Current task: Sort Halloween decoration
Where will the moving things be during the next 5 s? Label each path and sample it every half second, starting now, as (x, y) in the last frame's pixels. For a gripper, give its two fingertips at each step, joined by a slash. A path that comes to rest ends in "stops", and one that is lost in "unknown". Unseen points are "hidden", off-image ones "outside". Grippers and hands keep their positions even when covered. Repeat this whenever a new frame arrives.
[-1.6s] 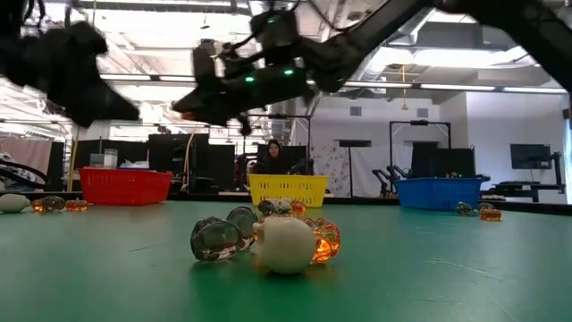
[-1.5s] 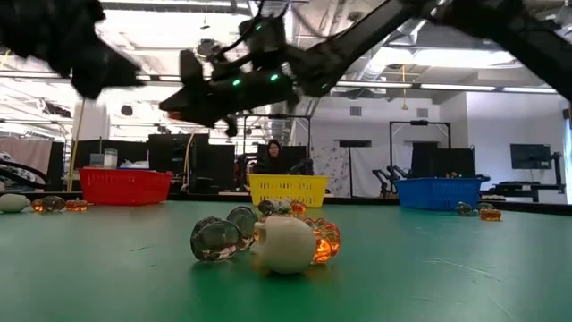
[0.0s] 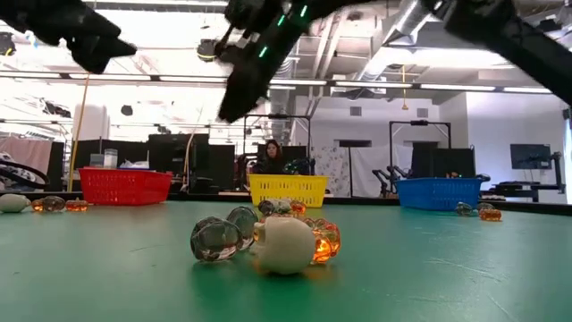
robot's left gripper: (135, 50)/(121, 34) (82, 154)/(79, 149) (72, 182)/(72, 180) (74, 192)/(77, 192) (76, 203)/(77, 205) (77, 203)/(77, 204) (79, 206)/(79, 207) (81, 206)/(81, 207) (149, 130)/(152, 129) (123, 167)/(129, 168) (170, 138)/(175, 126)
robot's right gripper: (223, 113)/(230, 117) (302, 40)/(305, 44) outside/(359, 7) outside/(384, 4) stops

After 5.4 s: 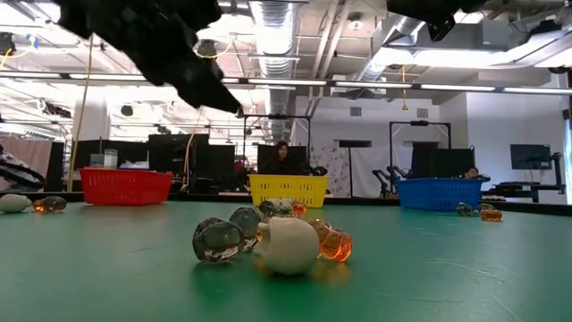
gray translucent skull: (245, 228) (245, 228) (245, 228) (245, 228) (246, 228) (250, 228) (253, 227) (254, 227) (264, 225) (284, 139) hidden
orange translucent pumpkin: (279, 231) (279, 231) (279, 231) (279, 231) (279, 231) (279, 231) (282, 230) (286, 230) (308, 229) stops
robot's left gripper: (241, 108)/(229, 97) (242, 116)/(192, 93) (268, 105)/(222, 85) (277, 185)/(236, 182) (271, 206)/(234, 209) (276, 207)/(246, 212) (271, 211)/(237, 214) (283, 242)/(251, 249) (254, 276)/(241, 281) (299, 145)/(294, 144) (388, 127)/(393, 125)
robot's right gripper: outside/(386, 7) outside/(387, 11) outside/(387, 10) outside/(387, 12) outside/(387, 11) outside/(387, 11) outside/(387, 11) outside/(387, 11) outside/(387, 11) outside/(388, 8) outside

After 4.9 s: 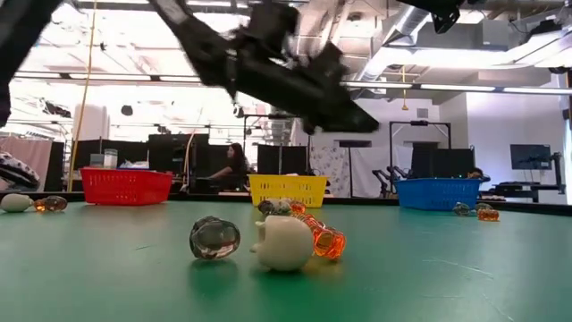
gray translucent skull: (484, 209) (484, 209) (484, 209) (484, 209) (484, 209) (484, 209) (484, 209) (481, 209) (477, 198) (474, 182) hidden
robot's left gripper: (373, 125)/(377, 123) (429, 150)/(435, 148) (428, 162)/(437, 161) (371, 136)/(379, 139) (271, 58)/(274, 59) outside (186, 10)/(186, 8) (175, 14)/(175, 10) (177, 20)/(176, 16) stops
robot's right gripper: outside outside outside outside (425, 31)/(417, 51) (447, 148)/(461, 153) (467, 191)/(485, 190) (469, 210)/(494, 206) (479, 218)/(492, 216) (456, 158)/(466, 157) (441, 166)/(453, 164)

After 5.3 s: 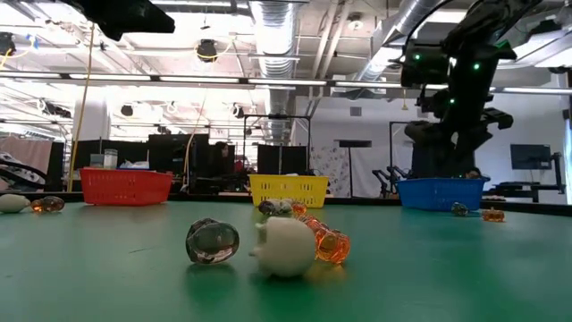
orange translucent pumpkin: hidden hidden hidden hidden (197, 202) (184, 203) (171, 203) stops
orange translucent pumpkin: (297, 208) (297, 208) (297, 208) (297, 208) (353, 208) stops
gray translucent skull: (266, 208) (266, 208) (266, 208) (266, 208) (255, 208) stops
robot's left gripper: (176, 23)/(175, 20) (175, 22)/(173, 19) (174, 23)/(172, 19) (173, 28)/(170, 26) outside (146, 12)/(142, 6) (146, 14)/(142, 9) (145, 32)/(141, 28) (174, 134)/(174, 136) (186, 181)/(186, 189) (180, 204)/(181, 212)
robot's right gripper: (438, 168)/(456, 164) (356, 137)/(372, 143) (279, 178)/(290, 177) (274, 201)/(279, 196) (269, 220)/(276, 213) (272, 202)/(275, 200) (289, 158)/(295, 158) (290, 158)/(302, 160) (306, 122)/(315, 129) (321, 104)/(328, 114) (322, 107)/(329, 117)

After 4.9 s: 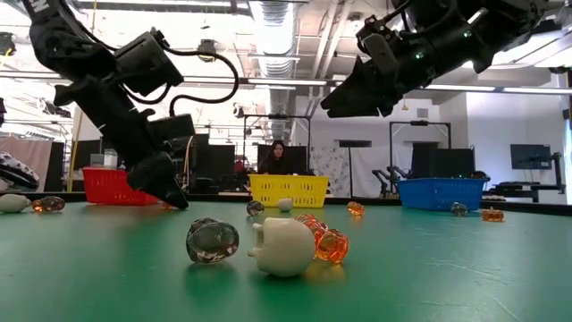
robot's left gripper: (180, 202)/(181, 211) (167, 212)/(167, 218) (173, 208)/(173, 210) (189, 148)/(189, 148) (171, 143)/(171, 143) (175, 153)/(166, 152) (176, 168)/(167, 169) (185, 184)/(178, 186) (181, 209)/(174, 213) (175, 217)/(171, 218) (195, 163)/(193, 163)

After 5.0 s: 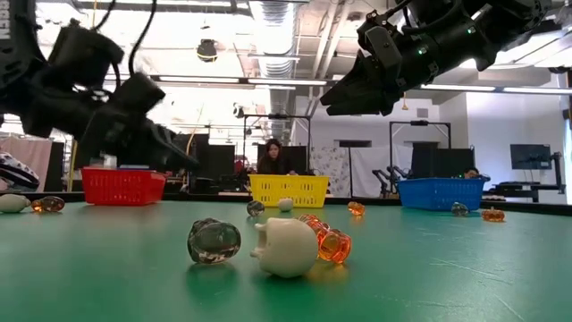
orange translucent pumpkin: (306, 228) (306, 228) (306, 228) (306, 228) (306, 228) (306, 228) (300, 226) (294, 225) (290, 224) hidden hidden
robot's left gripper: (195, 163)/(193, 163) (176, 134)/(178, 134) (143, 152)/(147, 153) (138, 154)/(148, 157) (191, 97)/(190, 89) (190, 80)/(185, 69) (189, 82)/(184, 73) (189, 82)/(184, 73) (188, 86)/(183, 77) stops
robot's right gripper: (321, 102)/(327, 113) (321, 103)/(328, 114) (321, 100)/(327, 112) (321, 100)/(327, 113) (331, 46)/(320, 74) (260, 139)/(249, 153) (289, 214)/(278, 210) (284, 219)/(282, 203) (278, 169)/(274, 166) (275, 239)/(275, 221) (282, 250)/(281, 245)

